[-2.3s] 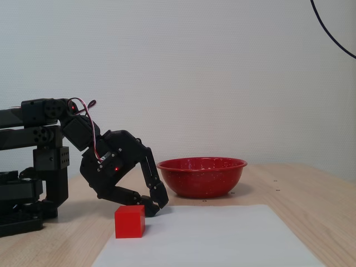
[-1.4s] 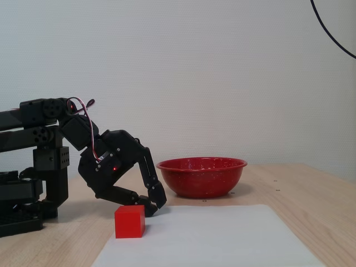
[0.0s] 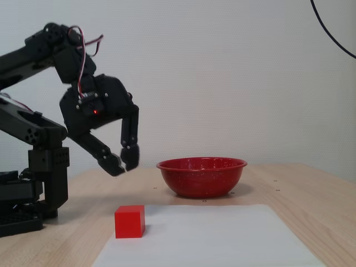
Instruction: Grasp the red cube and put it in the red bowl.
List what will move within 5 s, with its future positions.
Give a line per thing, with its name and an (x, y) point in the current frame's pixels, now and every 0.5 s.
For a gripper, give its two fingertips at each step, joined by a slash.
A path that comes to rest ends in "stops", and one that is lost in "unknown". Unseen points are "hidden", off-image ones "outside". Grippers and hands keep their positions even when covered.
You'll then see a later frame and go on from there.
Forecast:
red cube: (130, 221) (130, 221) (130, 221) (130, 221) (130, 221) (130, 221) (130, 221) (130, 221) (129, 221) (131, 217) (141, 194)
black gripper: (121, 174)/(129, 170) (106, 176)/(132, 171) (92, 178)/(136, 172) (82, 183)/(140, 177) (91, 200)/(145, 195) (98, 212)/(149, 208) (103, 218)/(153, 214) (108, 222)/(153, 218) (111, 225)/(149, 223) (115, 221)/(146, 219) (126, 198)/(157, 194)

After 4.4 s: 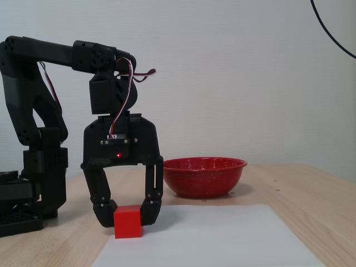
red cube: (128, 221) (139, 198) (150, 175) (172, 143) (184, 128) (196, 137) (202, 156) hidden hidden hidden hidden
black gripper: (113, 225)/(144, 224) (124, 203)/(154, 199) (135, 180)/(165, 175) (159, 150)/(185, 141) (173, 136)/(196, 124) (186, 144)/(206, 133) (194, 158)/(212, 150) (197, 149)/(210, 143) (200, 140)/(209, 135) (203, 130)/(208, 127) (201, 119)/(207, 114)

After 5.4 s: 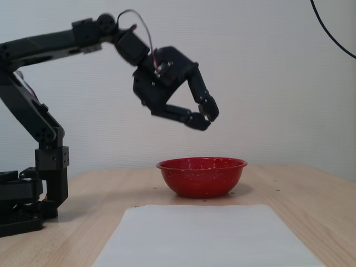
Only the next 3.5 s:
black gripper: (207, 128)/(212, 121) (203, 152)/(206, 145) (205, 149)/(206, 141) (183, 184)/(188, 177) (160, 211)/(167, 204) (156, 213)/(162, 207) stops

